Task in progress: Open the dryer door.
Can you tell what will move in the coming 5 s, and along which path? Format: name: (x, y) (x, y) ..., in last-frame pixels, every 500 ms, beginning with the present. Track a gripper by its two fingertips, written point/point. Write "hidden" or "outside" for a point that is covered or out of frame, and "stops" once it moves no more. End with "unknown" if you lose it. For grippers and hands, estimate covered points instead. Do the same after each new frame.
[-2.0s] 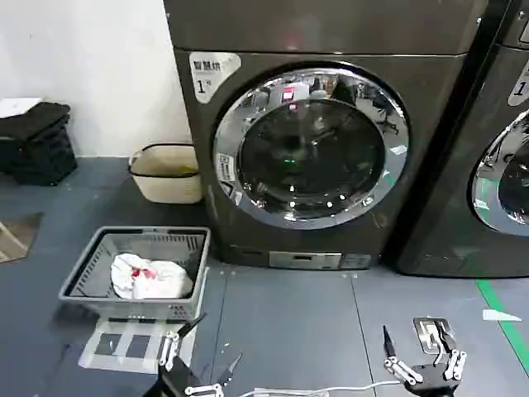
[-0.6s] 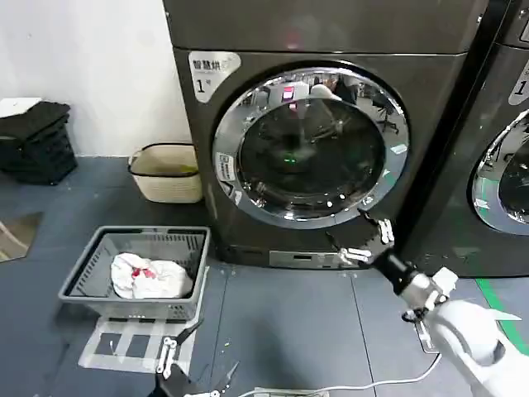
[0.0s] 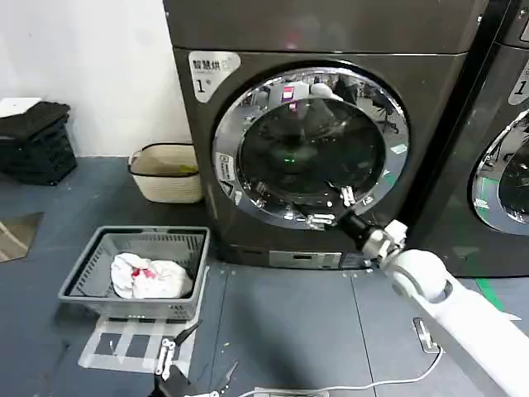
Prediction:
round chrome and glass dryer door: (311, 146) (311, 146) (311, 146) (312, 146) (313, 146) (313, 146) (312, 146) (309, 146) (307, 148) (306, 154) (306, 163)
robot's left gripper: (208, 323)/(238, 354) (209, 324)/(239, 355) (208, 325)/(239, 356) (208, 324)/(238, 356) (208, 324)/(238, 355) (208, 324)/(238, 355) (208, 324)/(238, 355) (209, 325)/(239, 356) (208, 325)/(239, 355) (195, 312)/(226, 338) (181, 270)/(209, 293)
robot's right gripper: (283, 192)/(305, 175) (265, 187)/(286, 170) (254, 185)/(274, 168) (243, 180)/(262, 164) (235, 177)/(254, 161) (223, 176)/(242, 159) (212, 179)/(230, 161) (203, 181)/(220, 162) (198, 190)/(214, 170) (202, 206)/(216, 183) (205, 226)/(219, 198)

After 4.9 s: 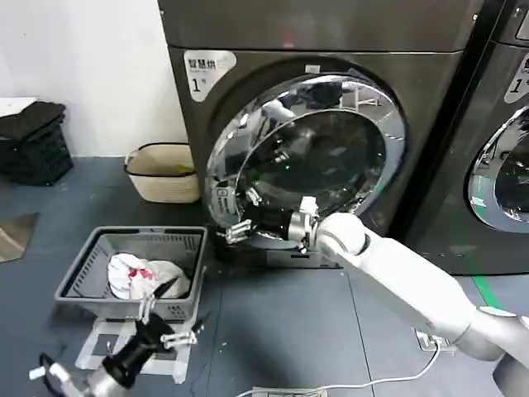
round chrome and glass dryer door: (306, 160) (308, 171) (313, 182) (324, 194) (334, 200) (360, 217) (402, 235) (440, 244) (463, 243) (482, 240) (491, 230)
robot's left gripper: (183, 279)/(211, 303) (169, 237)/(194, 257) (161, 188)/(184, 207) (200, 177)/(218, 200) (267, 196)/(279, 225) (311, 209)/(320, 242) (336, 217)/(345, 251) (363, 223)/(371, 258) (390, 215)/(399, 251) (414, 206)/(423, 241) (427, 200)/(437, 234)
robot's right gripper: (204, 222)/(217, 195) (216, 247)/(226, 215) (237, 273)/(241, 237) (271, 284)/(269, 245) (316, 295)/(310, 254) (369, 296)/(370, 255) (524, 306)/outside outside outside stops

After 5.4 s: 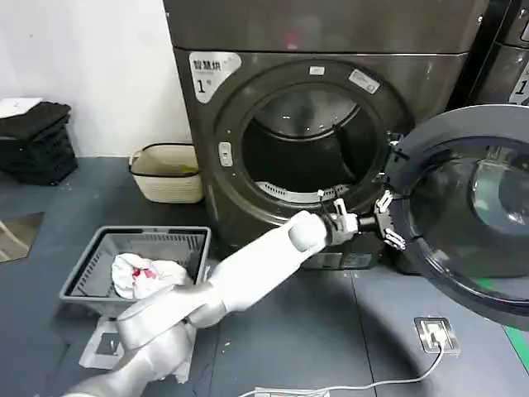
robot's left gripper: (418, 194)/(428, 227) (402, 187)/(412, 217) (411, 198)/(420, 230) (435, 221)/(444, 260) (354, 206)/(368, 242) (244, 198)/(265, 219) (168, 228)/(194, 235) (113, 248)/(140, 243) (85, 266)/(112, 251) (62, 257)/(89, 238) (60, 245)/(87, 226)

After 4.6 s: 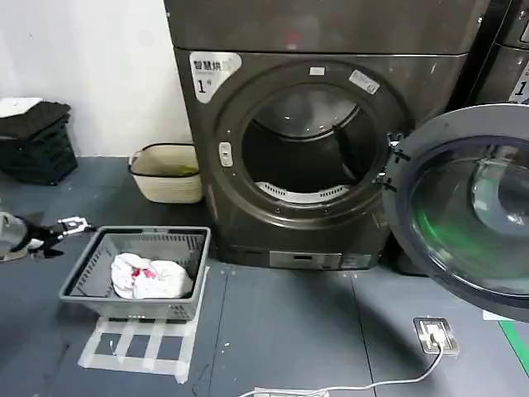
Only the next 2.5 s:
robot's left gripper: (58, 252)/(86, 233) (64, 245)/(91, 226) (76, 242)/(103, 224) (80, 242)/(106, 224) (81, 245)/(107, 228) (84, 245)/(109, 228)

